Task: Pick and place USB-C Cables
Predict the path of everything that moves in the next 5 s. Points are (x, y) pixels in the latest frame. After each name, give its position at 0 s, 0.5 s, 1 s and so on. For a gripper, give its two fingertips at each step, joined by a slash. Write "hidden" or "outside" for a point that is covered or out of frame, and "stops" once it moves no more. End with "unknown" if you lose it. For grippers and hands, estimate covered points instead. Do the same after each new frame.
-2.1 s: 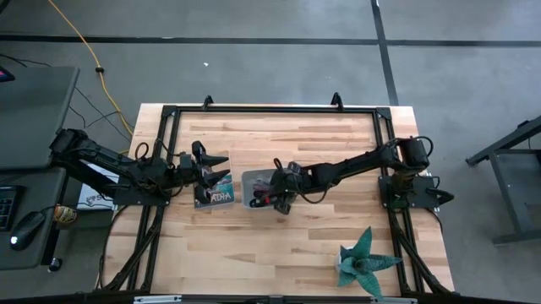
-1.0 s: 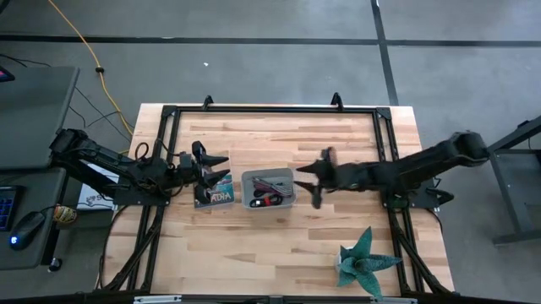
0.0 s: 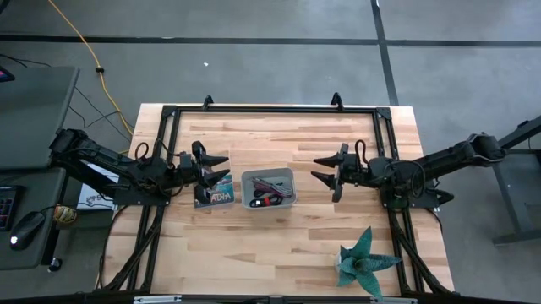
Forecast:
robot's left gripper: (229, 160)/(230, 170) (229, 160)/(230, 170) (229, 160)/(230, 170) (231, 165)/(231, 172) (224, 157)/(224, 157) (220, 171)/(220, 171) (218, 186)/(218, 186) stops
robot's right gripper: (311, 172)/(313, 161) (311, 174)/(313, 163) (311, 175)/(313, 164) (311, 175)/(312, 164) (311, 175)/(312, 165) (311, 176)/(312, 166) (311, 179)/(312, 169) (315, 173)/(316, 167) (339, 166)/(339, 166) (344, 175)/(344, 175) (347, 171)/(347, 171)

